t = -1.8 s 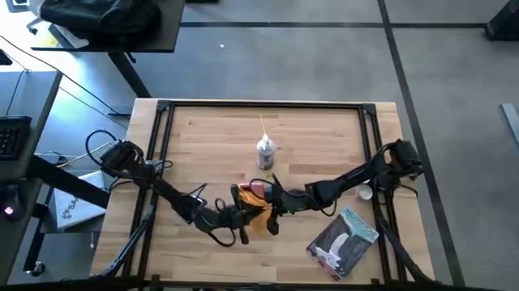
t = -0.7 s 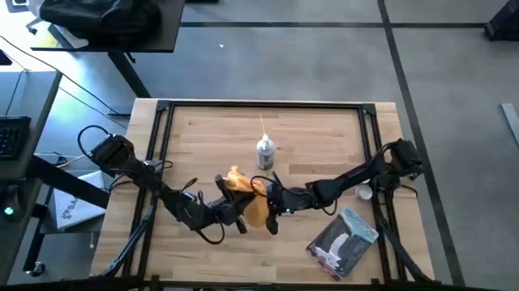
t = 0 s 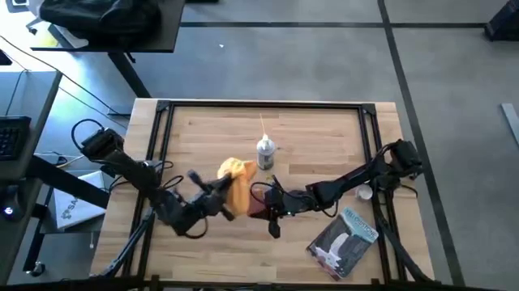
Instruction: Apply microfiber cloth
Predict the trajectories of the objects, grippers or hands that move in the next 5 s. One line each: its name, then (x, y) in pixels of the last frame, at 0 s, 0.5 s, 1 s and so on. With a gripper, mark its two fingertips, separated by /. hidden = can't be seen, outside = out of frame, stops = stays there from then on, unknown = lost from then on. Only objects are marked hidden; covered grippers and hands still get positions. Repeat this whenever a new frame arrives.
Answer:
orange microfiber cloth: (237, 184) (232, 209) (237, 213) (243, 217) (251, 228) (249, 241) (250, 238) (252, 233) (247, 241) (239, 235) (241, 229)
smartphone in pink case: (258, 203) (260, 215) (258, 215) (257, 215) (260, 220) (257, 221) (257, 222) (259, 224) (255, 221) (253, 222) (254, 225)
left gripper: (231, 177)/(234, 180) (225, 205)/(225, 208) (237, 208)/(237, 211) (249, 212)/(249, 215) (261, 221)/(260, 224) (257, 239)/(256, 242) (258, 235)/(257, 238) (261, 229)/(260, 232) (255, 242)/(254, 245) (248, 233)/(247, 236) (249, 224)/(249, 227)
right gripper: (258, 199)/(258, 204) (254, 209)/(258, 213) (252, 205)/(255, 209) (251, 200)/(252, 206) (254, 205)/(255, 211) (250, 206)/(250, 211) (250, 206)/(251, 212) (252, 208)/(252, 213) (247, 204)/(248, 210) (244, 205)/(245, 211) (246, 208)/(246, 214)

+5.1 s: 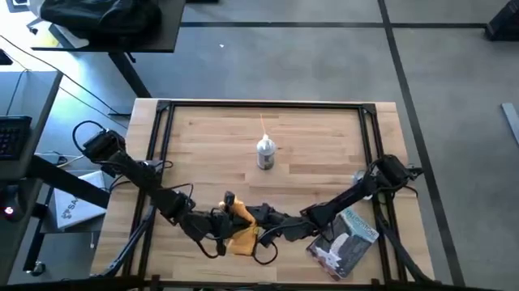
orange microfiber cloth: (242, 228) (238, 232) (234, 236) (228, 237) (222, 224) (233, 219) (231, 228) (226, 235) (228, 236) (234, 236) (234, 241)
smartphone in pink case: (254, 226) (252, 226) (250, 226) (248, 225) (245, 224) (246, 226) (247, 221) (246, 220) (244, 219) (243, 217) (241, 209)
left gripper: (250, 222)/(250, 226) (246, 229)/(246, 232) (243, 236)/(242, 239) (237, 238)/(236, 241) (229, 222)/(229, 225) (243, 218)/(243, 221) (237, 235)/(237, 239) (229, 251)/(228, 254) (229, 244)/(227, 248) (233, 228)/(230, 235) (235, 229)/(228, 239)
right gripper: (247, 209)/(247, 214) (245, 209)/(245, 214) (244, 209)/(244, 214) (242, 208)/(243, 213) (243, 204)/(244, 210) (245, 205)/(245, 210) (243, 202)/(244, 207) (242, 200)/(242, 206) (241, 199)/(242, 205) (242, 198)/(242, 203) (242, 193)/(242, 198)

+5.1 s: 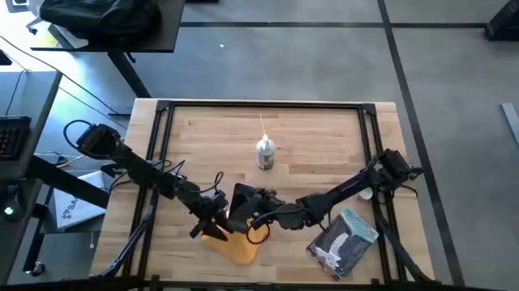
orange microfiber cloth: (234, 242) (234, 242) (234, 242) (234, 242) (234, 241) (233, 240) (232, 239) (230, 238) (243, 223) (256, 208) (265, 199)
smartphone in pink case: (241, 208) (243, 209) (242, 201) (242, 200) (242, 197) (241, 189) (239, 173) (237, 158) (238, 179) (240, 199) (244, 205)
left gripper: (235, 230)/(227, 240) (243, 222)/(234, 232) (244, 215)/(240, 226) (243, 214)/(241, 222) (242, 213)/(242, 219) (241, 205)/(241, 210) (239, 188)/(238, 192) (236, 171)/(236, 175) (238, 192)/(238, 196) (240, 214)/(239, 218) (245, 219)/(245, 223)
right gripper: (242, 192)/(242, 197) (246, 197)/(246, 203) (247, 193)/(247, 199) (249, 191)/(248, 199) (249, 192)/(250, 205) (247, 199)/(248, 214) (240, 211)/(243, 222) (234, 224)/(238, 230) (245, 211)/(248, 217) (256, 198)/(259, 203) (258, 195)/(261, 199)

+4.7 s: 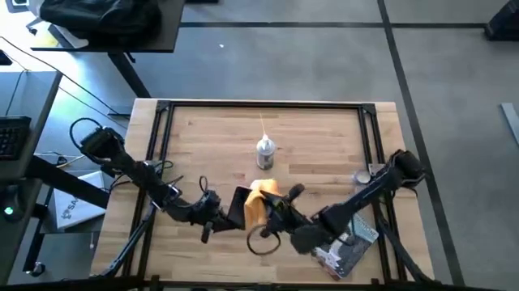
orange microfiber cloth: (261, 202) (268, 197) (271, 192) (268, 187) (269, 184) (270, 183) (268, 181) (266, 178) stops
smartphone in pink case: (241, 208) (246, 204) (250, 201) (251, 200) (252, 196) stops
left gripper: (241, 222)/(240, 226) (248, 217)/(248, 221) (253, 213)/(253, 218) (253, 212)/(253, 216) (253, 208)/(253, 212) stops
right gripper: (260, 192)/(263, 197) (257, 196)/(259, 201) (254, 195)/(256, 199) (253, 185)/(255, 189) (254, 180)/(256, 184) (254, 180)/(256, 184) (252, 180)/(254, 184) (250, 179)/(251, 183) (247, 183)/(249, 187) (245, 187)/(247, 192) (243, 192)/(245, 196)

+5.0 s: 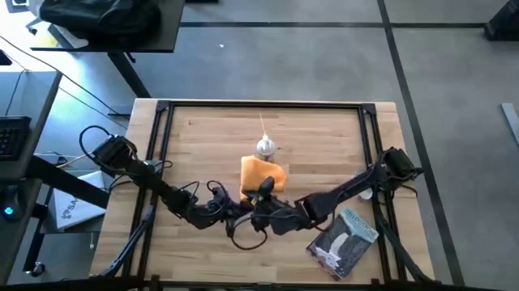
orange microfiber cloth: (262, 177) (263, 173) (266, 174) (268, 180) (267, 181) (267, 178) (269, 176) (280, 189) (290, 202) (277, 216) (275, 215)
smartphone in pink case: (252, 194) (252, 194) (252, 194) (252, 195) (252, 194) (251, 193) (252, 196) (257, 210) (262, 225) (267, 214) (267, 220)
left gripper: (252, 206)/(253, 210) (252, 206)/(253, 210) (252, 206)/(253, 210) (252, 207)/(253, 211) (252, 206)/(253, 210) (251, 205)/(252, 209) (252, 205)/(253, 210) (254, 206)/(254, 211) (257, 206)/(256, 212) (261, 196)/(262, 203) (260, 202)/(260, 208)
right gripper: (243, 192)/(245, 196) (245, 184)/(246, 188) (249, 177)/(251, 181) (254, 178)/(256, 182) (252, 184)/(254, 188) (250, 182)/(252, 186) (256, 173)/(257, 177) (270, 182)/(271, 186) (285, 191)/(285, 195) (268, 214)/(270, 218) (260, 211)/(262, 215)

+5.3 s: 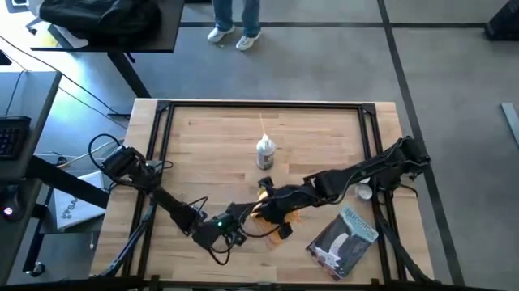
orange microfiber cloth: (274, 215) (274, 224) (280, 237) (288, 229) (268, 201) (268, 211) (268, 222) (272, 232) (277, 205) (268, 193) (255, 194)
smartphone in pink case: (267, 224) (266, 229) (263, 218) (265, 218) (263, 228) (259, 226) (256, 224) (246, 196) (221, 176) (217, 167) (211, 175)
left gripper: (259, 205)/(259, 211) (256, 206)/(257, 212) (256, 198)/(256, 205) (255, 197)/(256, 204) (252, 204)/(253, 211) (250, 202)/(251, 208) (248, 199)/(249, 206) (236, 176)/(237, 183) (219, 167)/(221, 172) (217, 176)/(219, 181) (208, 187)/(208, 191)
right gripper: (255, 209)/(257, 213) (257, 226)/(259, 230) (268, 241)/(270, 245) (279, 232)/(281, 236) (257, 202)/(259, 206) (259, 217)/(261, 221) (262, 231)/(263, 235) (274, 248)/(277, 251) (286, 215)/(288, 218) (269, 195)/(270, 199) (252, 194)/(254, 198)

